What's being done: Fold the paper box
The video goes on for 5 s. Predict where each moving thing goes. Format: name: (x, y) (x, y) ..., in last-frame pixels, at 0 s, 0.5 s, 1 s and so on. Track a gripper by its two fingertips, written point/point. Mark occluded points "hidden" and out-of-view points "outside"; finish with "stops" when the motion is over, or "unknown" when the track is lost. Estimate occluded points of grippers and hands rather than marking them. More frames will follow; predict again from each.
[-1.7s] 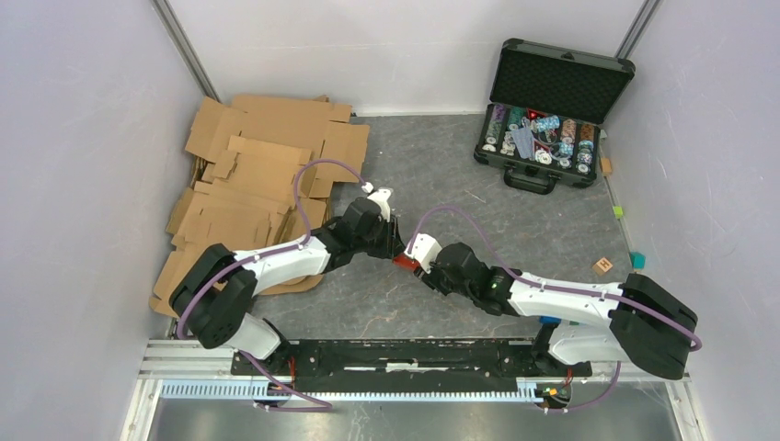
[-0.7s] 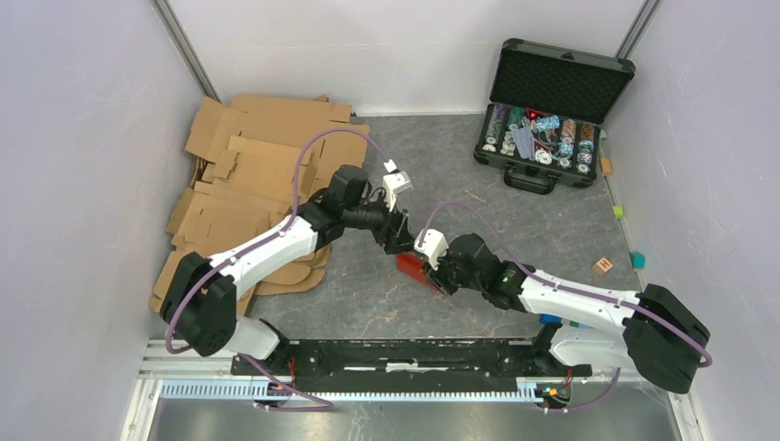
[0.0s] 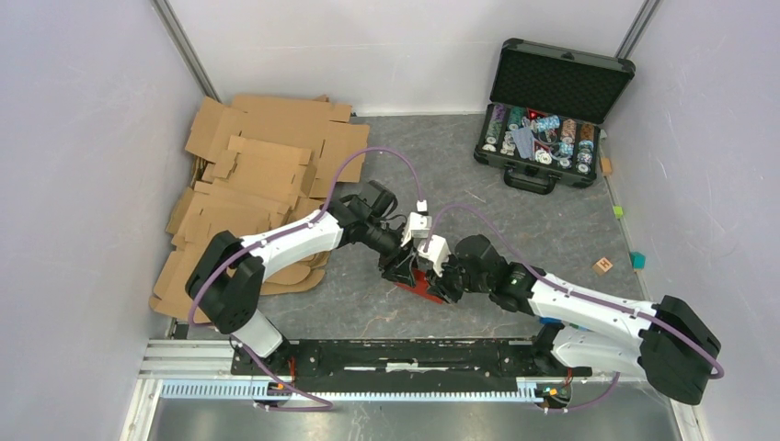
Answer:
red paper box: (420, 285) (420, 284) (425, 277) (429, 270) (431, 267) (432, 267) (434, 265) (432, 263) (425, 257) (416, 251) (407, 243)
robot's left gripper: (418, 270)/(416, 286) (414, 274)/(414, 280) (417, 271)/(419, 278) (417, 265)/(420, 271) (419, 264)/(421, 270) (421, 262)/(424, 269) (422, 261)/(425, 267) (423, 261)/(426, 267) (415, 259)/(418, 266) (408, 246)/(410, 252) (401, 241)/(403, 246)
robot's right gripper: (426, 290)/(429, 282) (430, 291)/(434, 284) (431, 294)/(447, 267) (441, 262)/(468, 240) (444, 240)/(471, 229) (441, 248)/(469, 250) (436, 252)/(460, 270) (449, 226)/(476, 240) (454, 243)/(482, 227) (431, 233)/(445, 205) (417, 232)/(421, 200)

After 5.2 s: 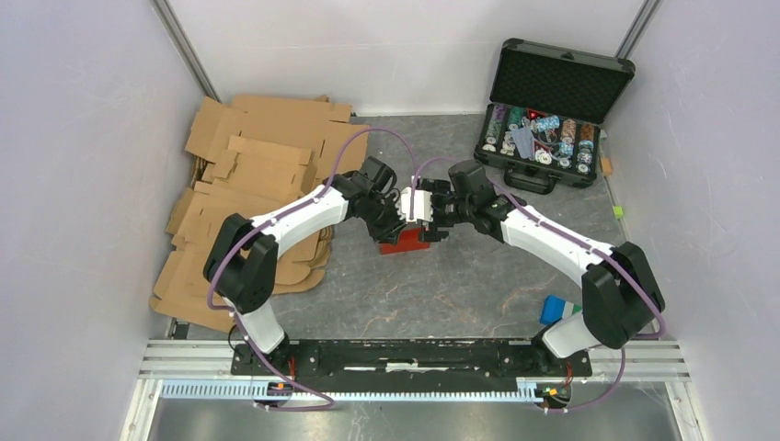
red paper box: (405, 241) (405, 241) (417, 254) (416, 252) (416, 251) (415, 251) (414, 250) (414, 248) (413, 247) stops
robot's left gripper: (395, 238)/(397, 244) (395, 239)/(397, 245) (405, 248)/(406, 254) (404, 245)/(405, 251) (403, 245)/(405, 250) (403, 245)/(404, 251) (402, 245)/(403, 250) (399, 243)/(401, 252) (390, 215)/(402, 240) (375, 211)/(387, 221) (382, 219)/(389, 225)
robot's right gripper: (420, 231)/(419, 198) (416, 234)/(413, 201) (423, 250)/(427, 215) (436, 210)/(444, 194) (438, 239)/(453, 210) (425, 246)/(433, 218) (418, 259)/(422, 235) (417, 252)/(418, 240) (417, 253)/(421, 241) (419, 244)/(423, 235) (420, 244)/(424, 236)

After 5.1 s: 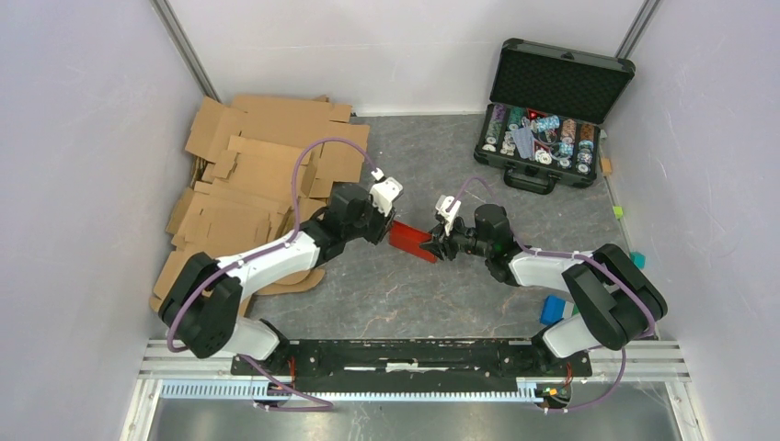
robot's left gripper: (386, 219)/(392, 225) (392, 221)/(392, 221) (392, 223)/(392, 223) (394, 222)/(394, 222) (395, 227)/(395, 227) (396, 228)/(396, 228) (397, 229)/(397, 229) (398, 229)/(398, 229) (401, 229)/(401, 229) stops
robot's right gripper: (420, 243)/(423, 236) (420, 243)/(423, 237) (420, 244)/(423, 237) (420, 243)/(424, 236) (418, 245)/(426, 230) (412, 234)/(430, 216) (406, 224)/(417, 214) (407, 229)/(413, 222) (410, 231)/(417, 222) (409, 236)/(411, 232) (410, 234)/(411, 234)

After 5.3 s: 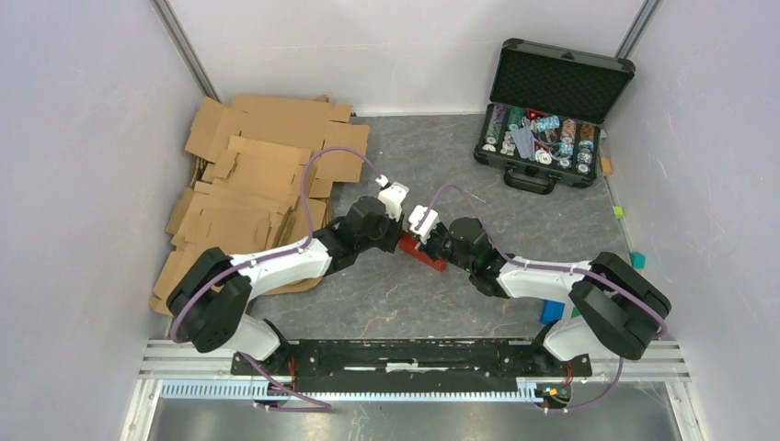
robot's left gripper: (401, 232)/(403, 233) (407, 227)/(409, 228) (413, 223)/(414, 224) (411, 225)/(412, 226) (405, 229)/(409, 231) (413, 229)/(414, 229) (409, 231)/(415, 235) (392, 246)/(401, 251) (361, 226)/(385, 224) (392, 232)/(410, 224) (406, 228)/(412, 226)
robot's right gripper: (410, 234)/(410, 234) (413, 234)/(414, 232) (414, 236)/(418, 230) (411, 241)/(416, 233) (406, 242)/(413, 231) (412, 249)/(420, 236) (415, 245)/(420, 238) stops

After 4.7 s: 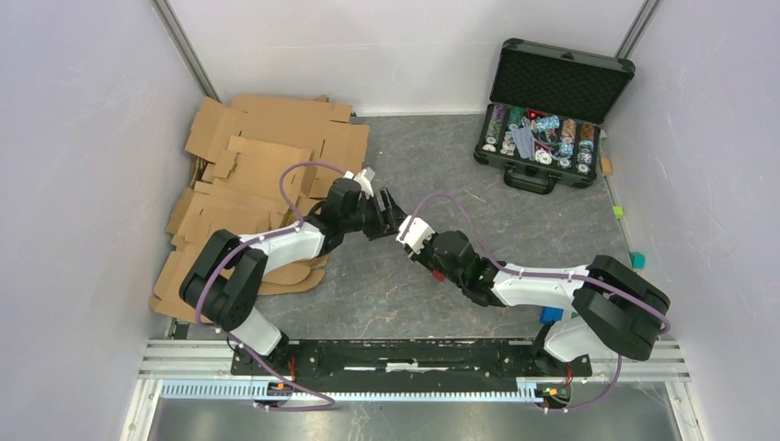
robot's left gripper: (398, 229)/(414, 223) (409, 226)/(412, 225) (409, 227)/(411, 226) (394, 233)/(408, 225) (403, 233)/(412, 229) (407, 234)/(411, 232) (395, 240)/(409, 233) (371, 222)/(390, 219) (390, 225)/(396, 244) (407, 251)/(406, 272) (410, 252)/(409, 270)
robot's right gripper: (414, 244)/(419, 237) (415, 243)/(420, 236) (415, 242)/(420, 236) (415, 242)/(420, 236) (415, 242)/(420, 236) (415, 242)/(420, 236) (414, 243)/(419, 237) (413, 248)/(417, 241) (406, 260)/(408, 252) stops

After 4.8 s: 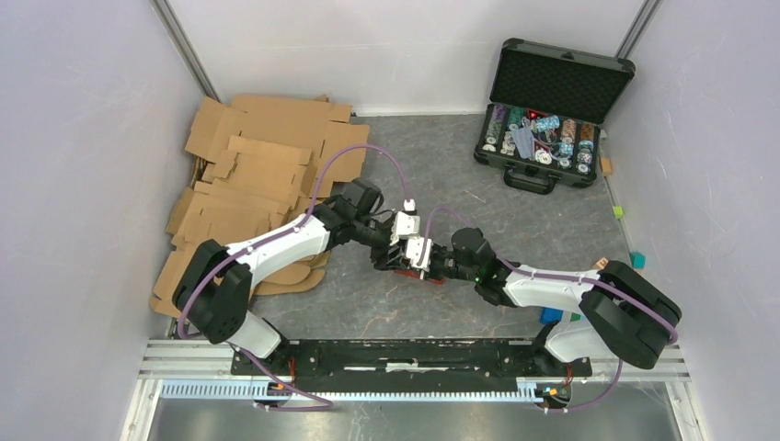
robot's right gripper: (404, 265)/(405, 257) (406, 265)/(407, 257) (406, 266)/(407, 258) (407, 265)/(408, 257) (413, 277)/(417, 256) (440, 242)/(454, 227) (442, 248)/(457, 237) (435, 253)/(448, 243) stops

